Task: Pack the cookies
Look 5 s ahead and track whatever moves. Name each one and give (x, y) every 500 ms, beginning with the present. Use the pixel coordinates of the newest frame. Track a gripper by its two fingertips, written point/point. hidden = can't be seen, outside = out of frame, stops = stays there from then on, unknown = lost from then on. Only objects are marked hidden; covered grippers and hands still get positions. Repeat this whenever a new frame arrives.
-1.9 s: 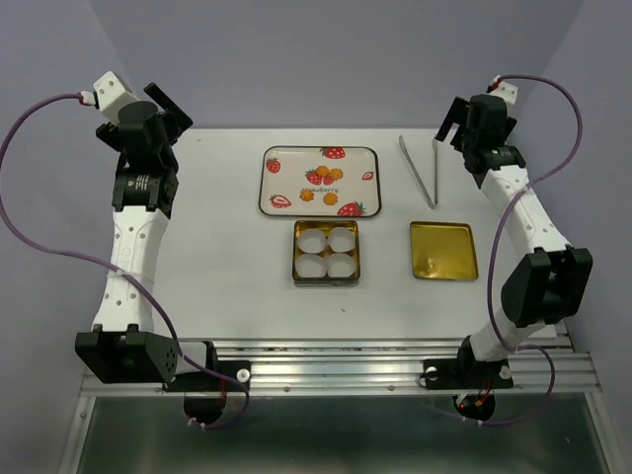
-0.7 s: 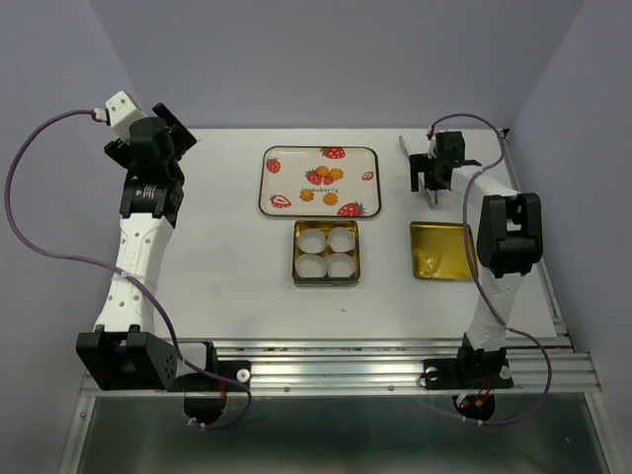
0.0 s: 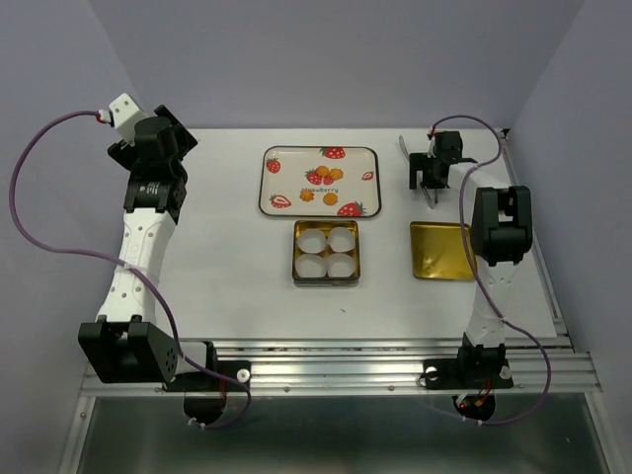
metal tongs: (424, 173) (424, 173) (424, 173) (423, 170) (426, 163) (427, 148) (369, 160) (361, 170) (362, 178) stops
robot's right gripper: (416, 186)/(444, 185) (416, 183)/(444, 184) (415, 182)/(440, 182) (419, 182)/(435, 181) (422, 176)/(436, 176) (426, 153)/(439, 153) (368, 172)/(381, 166) (363, 185)/(376, 178) (363, 191)/(377, 183) (359, 187)/(372, 178) (359, 191)/(371, 184)

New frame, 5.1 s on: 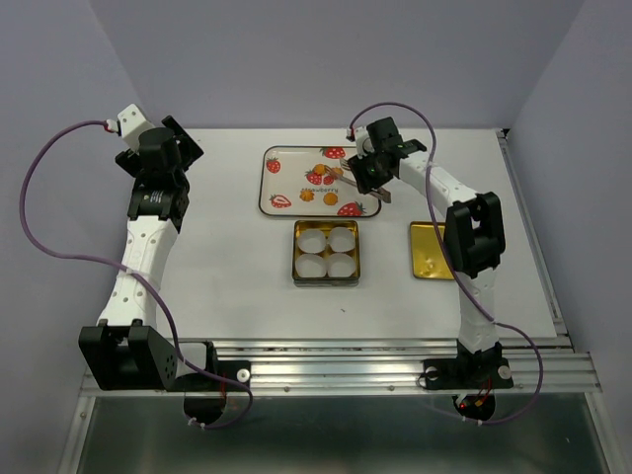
metal tongs: (357, 181) (357, 181) (360, 172) (360, 200) (360, 234) (362, 244) (362, 246) (362, 246) (362, 246) (361, 246) (361, 237)
orange flower-shaped cookie: (336, 173) (337, 170) (339, 158) (336, 184) (334, 218) (339, 231) (342, 234) (342, 235) (343, 236) (340, 240) (340, 242)
robot's left gripper: (152, 164)/(183, 142) (153, 164)/(183, 141) (162, 159)/(192, 138) (190, 160)/(220, 143) (218, 161)/(250, 147) (228, 165)/(259, 152) stops
robot's right gripper: (359, 192)/(371, 184) (360, 191)/(369, 186) (363, 179)/(373, 175) (360, 207)/(370, 202) (363, 241)/(373, 235) (368, 253)/(378, 247) (367, 252)/(377, 246) (366, 254)/(376, 248) (367, 254)/(378, 248) (366, 255)/(378, 247) (364, 249)/(379, 240)

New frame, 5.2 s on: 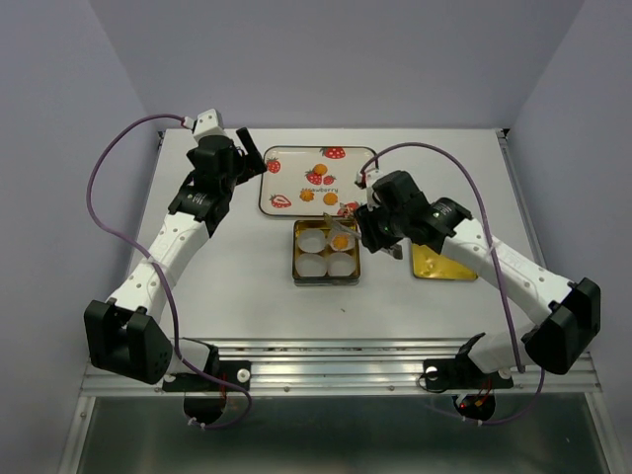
metal tongs: (361, 233) (348, 192) (344, 194) (344, 202) (346, 206) (348, 209) (348, 211) (347, 205) (348, 200) (345, 216) (334, 243)
round orange cookie: (330, 199) (330, 199) (330, 199) (330, 198) (331, 198) (331, 198) (332, 197) (331, 191) (329, 183) (320, 198) (305, 228)
robot's left gripper: (227, 167)/(259, 155) (222, 166)/(254, 154) (218, 165)/(251, 153) (219, 168)/(252, 156) (219, 169)/(252, 157) (218, 169)/(251, 157) (218, 170)/(251, 158) (219, 170)/(251, 158) (220, 170)/(252, 158) (224, 173)/(256, 160) (230, 180)/(261, 167)
robot's right gripper: (364, 241)/(379, 233) (347, 194)/(362, 188) (345, 202)/(360, 196) (347, 213)/(362, 206) (349, 216)/(364, 209) (350, 218)/(363, 212) (351, 220)/(362, 216) (350, 211)/(360, 207) (350, 206)/(360, 202) (347, 225)/(357, 220) (341, 254)/(349, 247)

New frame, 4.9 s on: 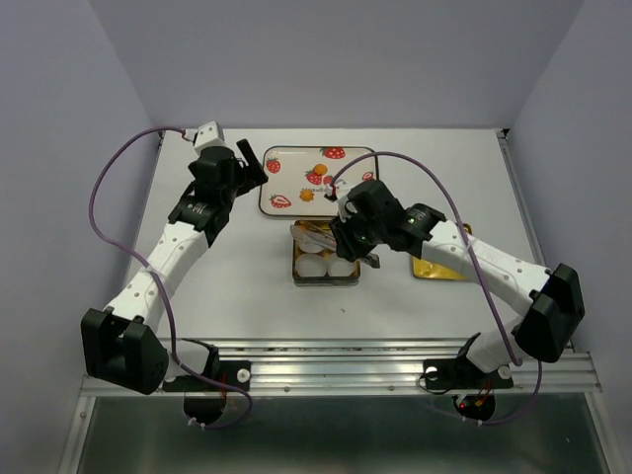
metal tongs: (333, 243) (338, 246) (337, 248) (338, 249) (337, 251) (336, 248) (335, 238) (332, 207) (337, 189) (338, 184) (338, 184)
round orange cookie: (303, 228) (310, 229) (311, 233) (313, 236) (313, 239) stops
robot's right gripper: (339, 250)/(348, 243) (343, 253)/(352, 247) (342, 257)/(351, 250) (343, 258)/(352, 252) (341, 260)/(353, 252) (340, 258)/(353, 249) (340, 251)/(353, 242) (335, 209)/(349, 201) (342, 190)/(356, 184) stops

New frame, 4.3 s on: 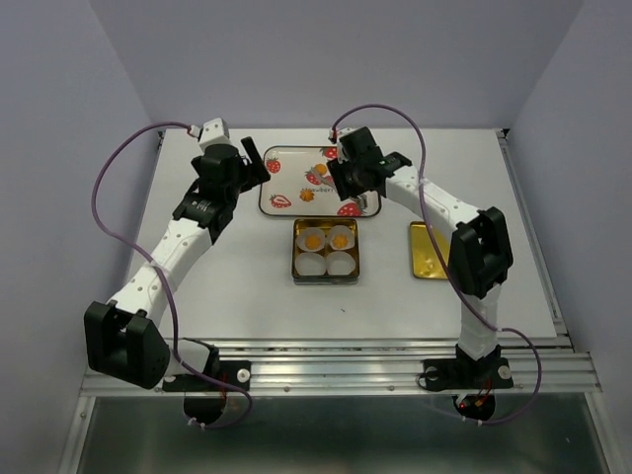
metal tongs: (339, 185) (338, 184) (337, 183) (337, 183) (337, 181) (339, 177) (350, 184) (364, 217) (369, 248) (369, 259) (368, 267)
round orange cookie: (320, 169) (320, 169) (320, 169) (320, 169) (320, 166) (323, 163) (330, 167) (340, 199) (344, 233) (344, 249) (344, 259)
robot's left gripper: (230, 175)/(262, 163) (233, 177)/(265, 166) (234, 176)/(266, 165) (236, 174)/(268, 163) (237, 174)/(269, 163) (239, 174)/(270, 163) (242, 170)/(273, 160) (245, 173)/(276, 162) (251, 179)/(281, 169) stops
robot's right gripper: (342, 192)/(356, 186) (339, 190)/(354, 184) (338, 189)/(352, 183) (338, 189)/(350, 184) (339, 188)/(349, 184) (342, 182)/(352, 178) (348, 190)/(359, 186) (371, 221)/(381, 218) (369, 268)/(379, 263) (371, 278)/(381, 272) (371, 276)/(381, 270)

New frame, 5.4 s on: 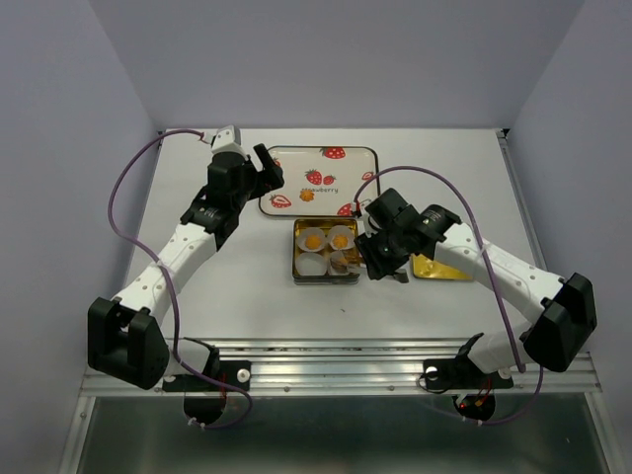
metal tongs: (368, 267) (367, 260) (362, 239) (341, 216) (323, 198) (322, 203) (324, 205) (324, 205) (323, 197) (333, 202) (340, 220)
robot's right gripper: (370, 276)/(381, 269) (367, 270)/(381, 261) (365, 254)/(379, 246) (333, 206)/(347, 200) (323, 206)/(338, 199) (323, 210)/(338, 203) (325, 212)/(339, 206) (326, 211)/(337, 206) (325, 205)/(336, 201) (334, 202)/(344, 198) (344, 230)/(353, 224)

